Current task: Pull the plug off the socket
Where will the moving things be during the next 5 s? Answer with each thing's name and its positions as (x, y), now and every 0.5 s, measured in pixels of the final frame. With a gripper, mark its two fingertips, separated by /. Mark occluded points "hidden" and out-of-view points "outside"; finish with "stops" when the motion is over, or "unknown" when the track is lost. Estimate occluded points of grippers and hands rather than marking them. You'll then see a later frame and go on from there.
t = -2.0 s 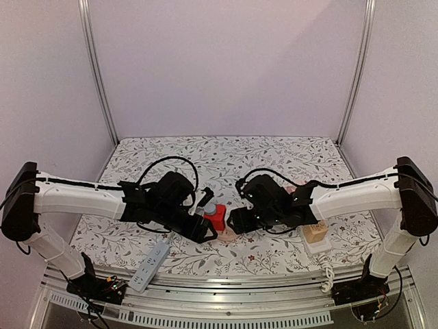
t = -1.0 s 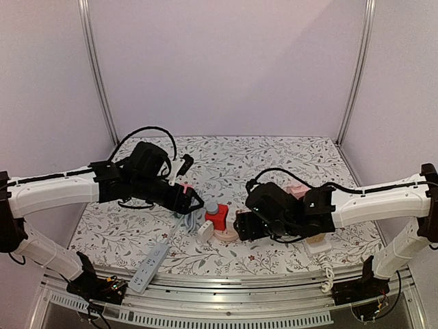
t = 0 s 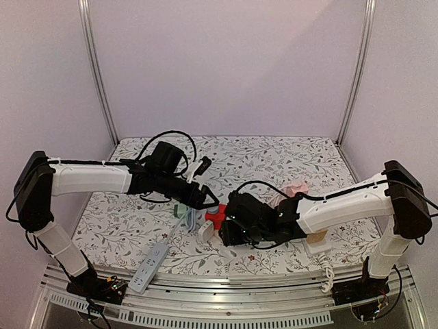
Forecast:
white plug adapter: (205, 232) (218, 227) (219, 227) (218, 227) (223, 229) (228, 231) (231, 232) hidden hidden hidden hidden
red cube socket: (216, 217) (222, 209) (224, 208) (222, 208) (225, 210) (228, 213) (229, 214) stops
round grey-blue plug: (212, 208) (216, 202) (218, 202) (216, 202) (220, 205) (223, 207) (225, 208) hidden (225, 208) (225, 208) hidden
white cube socket: hidden (238, 206) (240, 204) (240, 204) (242, 205) (245, 207) (247, 208) hidden hidden hidden hidden
round pink socket base: (227, 233) (233, 224) (233, 223) (233, 223) (235, 225) (238, 226) (240, 228) hidden hidden hidden hidden
bundled grey-blue cable: (191, 215) (194, 214) (194, 214) (194, 214) (195, 218) (197, 222) stops
robot's left gripper: (205, 198)/(217, 203) (209, 201)/(221, 205) (208, 202)/(219, 208) (205, 204)/(213, 210) (205, 205)/(210, 209) (214, 211)/(215, 212) (216, 211)/(218, 212) stops
robot's right gripper: (220, 233)/(237, 231) (231, 219)/(247, 217) (237, 215)/(253, 212) (237, 216)/(252, 214) (237, 216)/(252, 213) (240, 216)/(257, 213) (228, 226)/(250, 220) (220, 233)/(238, 227) (237, 231)/(253, 226) (229, 230)/(244, 224) (229, 231)/(234, 229)

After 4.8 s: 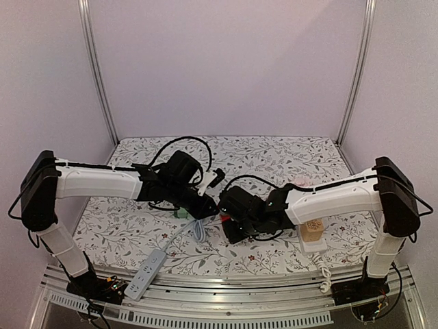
red cube socket: (231, 216) (231, 218) (232, 219) (232, 220) (233, 221) (235, 221) (235, 221) (237, 221) (241, 221) (242, 220) (237, 218)
round grey-blue plug: hidden (225, 210) (226, 211) (226, 212) (228, 212) (229, 212) (231, 212) (232, 212) (235, 212) (236, 211) (232, 212)
bundled grey-blue cable: (199, 223) (201, 223) (201, 223) (201, 224) (201, 225) (202, 226) (203, 228) (204, 230) (208, 233) (210, 234) (204, 231)
robot's left gripper: (215, 210)/(218, 213) (206, 211)/(220, 223) (212, 211)/(225, 225) (218, 213)/(230, 226) (221, 214)/(230, 224) (222, 214)/(229, 222) (223, 215)/(230, 222) (225, 216)/(230, 222) (221, 218)/(225, 222) (225, 218)/(225, 218) (219, 216)/(220, 217)
robot's right gripper: (226, 231)/(236, 227) (231, 231)/(234, 229) (230, 235)/(233, 233) (230, 236)/(233, 234) (231, 237)/(234, 235) (232, 237)/(236, 234) (234, 238)/(237, 235) (235, 238)/(238, 235) (242, 237)/(246, 235) (245, 232)/(249, 230) (240, 241)/(243, 238)

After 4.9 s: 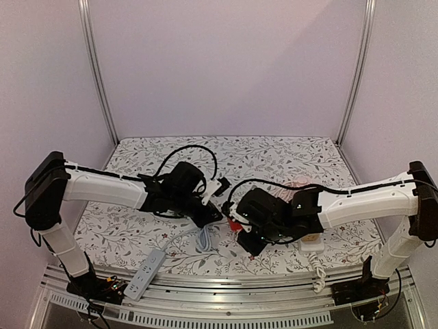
robot's left gripper: (219, 216)/(220, 217) (215, 215)/(219, 219) (193, 189)/(214, 201) (129, 160)/(154, 162) (113, 171)/(138, 175) (115, 172)/(140, 177) (116, 172)/(141, 177) (113, 171)/(139, 177) (122, 169)/(145, 175) (180, 178)/(201, 195) (216, 180)/(236, 196)
robot's right gripper: (240, 241)/(243, 238) (243, 235)/(247, 232) (244, 199)/(249, 197) (208, 191)/(213, 189) (202, 187)/(206, 186) (197, 181)/(201, 181) (193, 189)/(199, 189) (190, 192)/(207, 190) (206, 172)/(229, 166) (244, 199)/(268, 191) (253, 206)/(278, 203)

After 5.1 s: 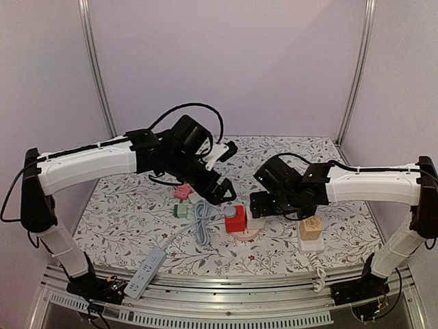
robot's left gripper: (216, 182)/(235, 198) (210, 191)/(228, 208) (211, 188)/(229, 205) (216, 199)/(230, 211) (217, 205)/(229, 215) (220, 206)/(230, 214) (224, 208)/(230, 213) stops
robot's right gripper: (251, 208)/(275, 206) (245, 212)/(268, 210) (246, 216)/(268, 214) (245, 216)/(263, 214) (242, 215)/(259, 213) stops

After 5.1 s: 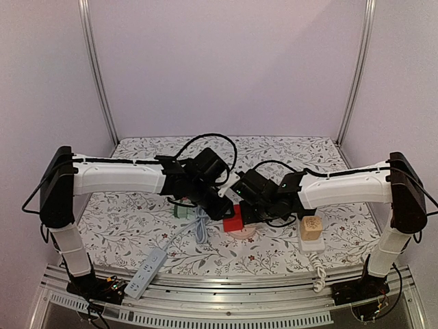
red cube socket: (233, 218) (233, 220) (236, 223) (238, 225) (238, 225) (238, 225) (238, 225) (238, 226) (237, 226) (234, 225) (231, 225)
round pink socket base: (242, 231) (243, 233) (247, 236) (250, 238) (250, 238) (250, 238) (250, 238) (250, 239) (249, 239) (246, 239) (243, 238)
robot's left gripper: (226, 210)/(232, 216) (226, 211)/(232, 216) (230, 215)/(236, 221) (231, 217)/(236, 222) (231, 217)/(236, 222) (231, 217)/(237, 222) (231, 216)/(236, 222) (231, 217)/(236, 223) (231, 217)/(236, 222) (227, 215)/(232, 219) (223, 216)/(228, 222)
robot's right gripper: (244, 213)/(261, 211) (244, 216)/(261, 211) (251, 217)/(271, 214) (249, 207)/(274, 207) (239, 217)/(265, 216) (241, 216)/(266, 215) (240, 216)/(266, 216) (244, 219)/(271, 218) (241, 222)/(266, 220) (240, 220)/(264, 219) (238, 222)/(262, 221)

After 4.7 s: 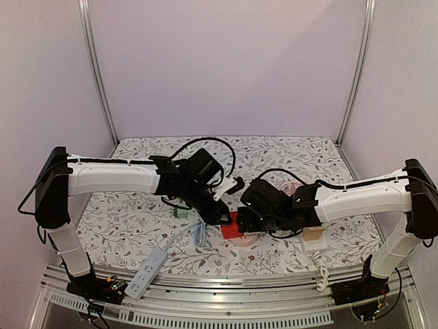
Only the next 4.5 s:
red cube socket: (231, 225) (230, 225) (229, 226) (230, 224) (234, 225) (239, 229) stops
round grey-blue plug: (225, 218) (223, 216) (222, 217) (223, 214) (228, 215) (234, 222) stops
bundled grey-blue cable: (201, 225) (198, 225) (198, 226) (198, 225) (200, 228) (204, 230) (204, 230) (204, 230) (204, 237) (207, 240)
robot's left gripper: (225, 216)/(230, 222) (223, 214)/(228, 218) (220, 216)/(226, 221) (221, 213)/(228, 215) (226, 214)/(234, 216) (228, 212)/(243, 221) (211, 222)/(224, 232) (221, 223)/(226, 230) (226, 229)/(227, 230) (228, 227)/(230, 228)
robot's right gripper: (239, 221)/(263, 220) (238, 221)/(262, 219) (235, 222)/(264, 216) (253, 219)/(282, 211) (235, 233)/(261, 223) (244, 231)/(274, 222) (248, 229)/(278, 219) (250, 228)/(280, 219) (248, 229)/(279, 219) (234, 236)/(256, 226)

